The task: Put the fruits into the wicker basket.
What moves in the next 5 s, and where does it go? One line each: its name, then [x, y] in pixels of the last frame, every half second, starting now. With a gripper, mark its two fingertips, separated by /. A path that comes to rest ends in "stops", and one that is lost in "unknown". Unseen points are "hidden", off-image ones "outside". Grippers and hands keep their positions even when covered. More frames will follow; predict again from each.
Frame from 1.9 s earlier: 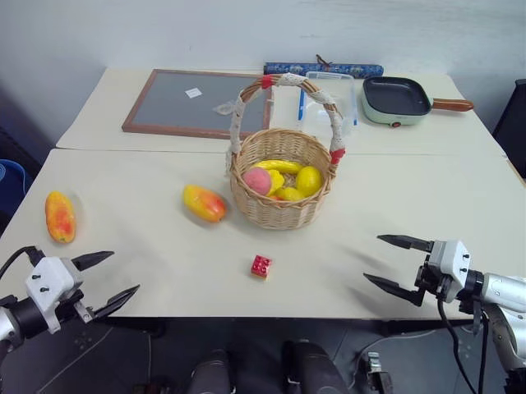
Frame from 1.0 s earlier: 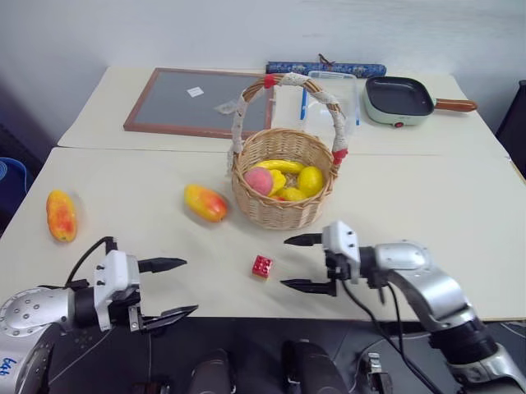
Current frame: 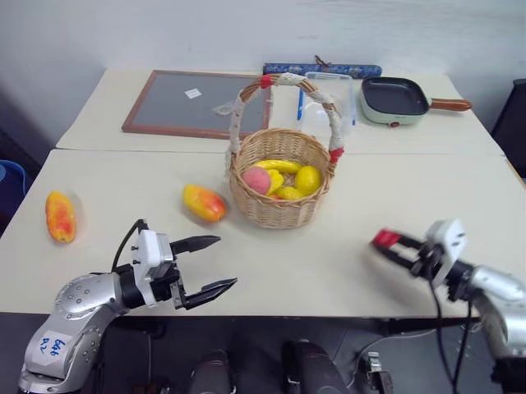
red toy brick: [385, 240] [428, 213] [428, 216] [429, 217] [427, 216] [431, 217] [434, 218] [418, 210] [440, 222] [433, 218] [430, 216]
long yellow-red mango: [60, 217] [55, 221] [58, 218] [53, 220] [51, 206] [110, 168] [280, 145] [274, 166] [296, 167] [288, 167] [286, 167]
plump yellow-red mango: [204, 203] [200, 204] [202, 204] [200, 204] [199, 204] [203, 203] [205, 203] [192, 204] [213, 200] [205, 203] [205, 201]
wicker basket with fruit: [283, 159] [279, 159] [281, 160] [280, 161] [279, 160] [282, 159] [285, 159] [270, 158] [294, 160] [285, 159] [283, 159]
left gripper: [221, 238]/[238, 279] [208, 233]/[225, 271] [9, 280]/[50, 278] [44, 231]/[58, 233] [58, 208]/[66, 212] [111, 179]/[125, 192] [272, 149]/[280, 175] [176, 167]/[192, 204] [62, 228]/[95, 239] [174, 176]/[173, 216] [200, 185]/[197, 216]
right gripper: [384, 231]/[372, 243] [435, 200]/[405, 213] [362, 223]/[351, 265] [319, 208]/[306, 258] [309, 203]/[294, 254] [334, 204]/[315, 249] [367, 208]/[339, 246] [366, 204]/[336, 246] [337, 204]/[316, 251] [342, 210]/[323, 255] [348, 207]/[324, 250]

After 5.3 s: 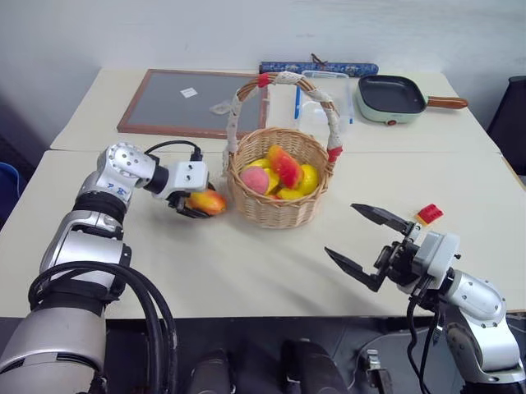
red toy brick: [428, 215] [430, 215] [434, 218] [428, 215] [430, 215] [431, 214] [430, 214] [434, 215] [440, 218] stops
long yellow-red mango: [285, 167] [285, 167] [289, 170] [285, 169] [291, 171] [339, 168] [411, 164] [417, 169] [405, 172] stops
plump yellow-red mango: [205, 200] [222, 186] [284, 163] [280, 162] [285, 162] [332, 155] [402, 146] [407, 150] [399, 153] stops
wicker basket with fruit: [281, 159] [282, 158] [287, 158] [281, 158] [288, 159] [337, 152] [406, 143] [407, 149] [399, 151] stops
left gripper: [216, 190]/[211, 216] [234, 169]/[232, 203] [293, 135]/[296, 179] [207, 153]/[218, 194] [186, 170]/[200, 208] [202, 175]/[214, 212] [230, 170]/[239, 205] [236, 170]/[243, 205] [229, 174]/[238, 209] [229, 175]/[237, 210] [175, 226]/[187, 260]
right gripper: [351, 205]/[325, 247] [354, 205]/[327, 247] [360, 199]/[330, 240] [365, 141]/[341, 170] [338, 141]/[328, 157] [364, 149]/[360, 156] [434, 147]/[426, 152] [434, 152]/[424, 156] [427, 156]/[417, 159] [461, 158]/[426, 166] [446, 224]/[420, 262]

